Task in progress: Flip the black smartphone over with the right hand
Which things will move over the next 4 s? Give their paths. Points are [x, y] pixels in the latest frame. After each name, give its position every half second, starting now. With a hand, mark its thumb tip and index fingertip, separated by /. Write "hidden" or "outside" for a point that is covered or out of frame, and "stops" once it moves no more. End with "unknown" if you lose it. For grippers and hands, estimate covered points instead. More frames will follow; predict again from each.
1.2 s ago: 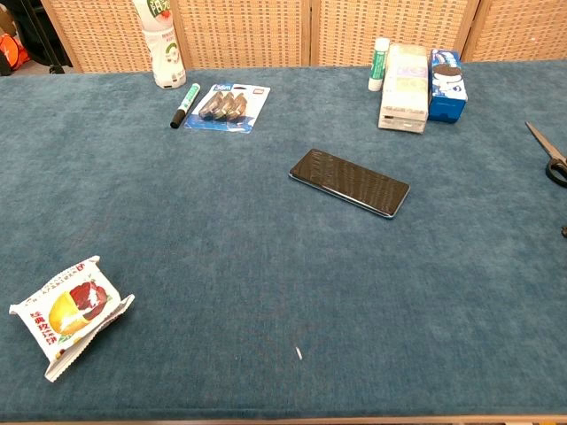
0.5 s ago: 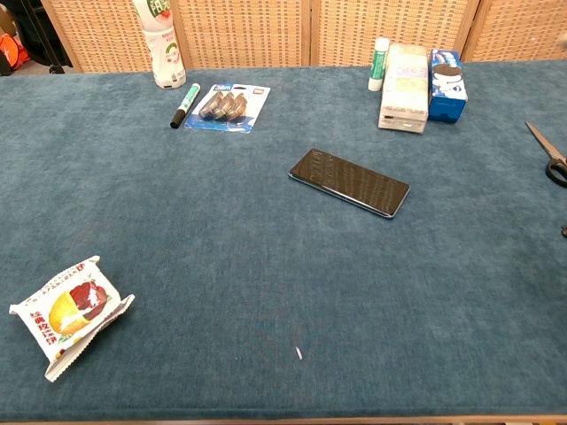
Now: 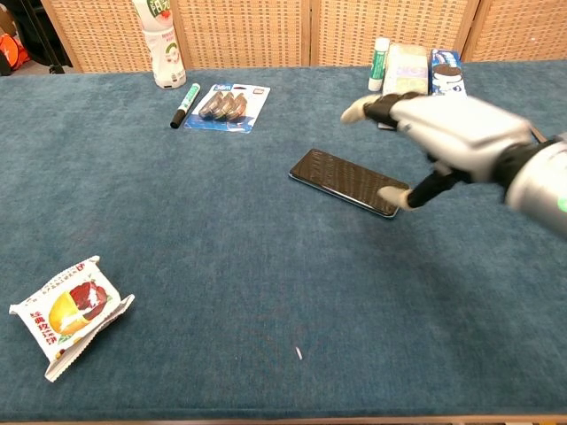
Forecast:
black smartphone with teal back: [349, 182] [349, 182] [349, 182] [352, 179] [358, 169] [363, 156] [367, 150] [369, 156] [369, 156]
right robot hand: [379, 191]/[343, 120] [334, 205]/[305, 153] [342, 206]/[315, 156] [358, 204]/[332, 160] [374, 184]/[346, 156] [382, 152]/[356, 137] [398, 140]/[375, 111] [438, 156]/[406, 87] [475, 160]/[439, 66]

